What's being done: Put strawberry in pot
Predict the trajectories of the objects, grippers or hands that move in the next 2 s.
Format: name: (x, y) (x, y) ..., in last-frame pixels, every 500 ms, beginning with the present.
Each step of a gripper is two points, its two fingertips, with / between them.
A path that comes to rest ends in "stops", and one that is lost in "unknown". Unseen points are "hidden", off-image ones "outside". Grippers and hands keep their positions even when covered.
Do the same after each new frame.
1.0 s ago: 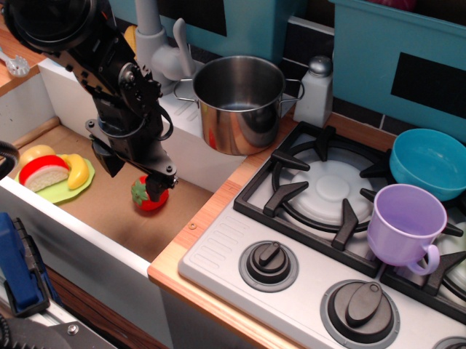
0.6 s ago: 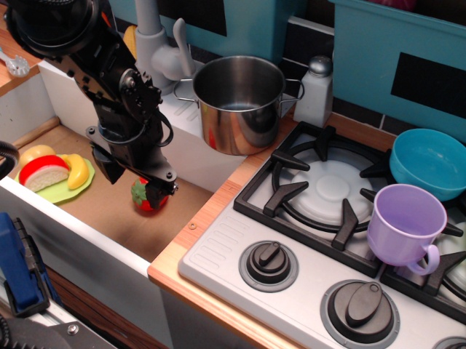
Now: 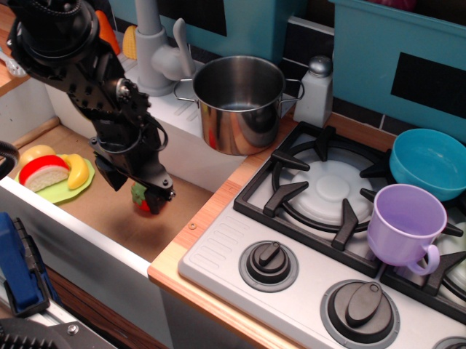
red toy strawberry: (150, 193) (148, 193) (140, 190) (117, 145) (171, 56)
black robot gripper: (116, 190)/(155, 214) (118, 194)/(154, 215) (112, 195)/(147, 212) (86, 147)/(126, 170) (141, 53)/(177, 87)

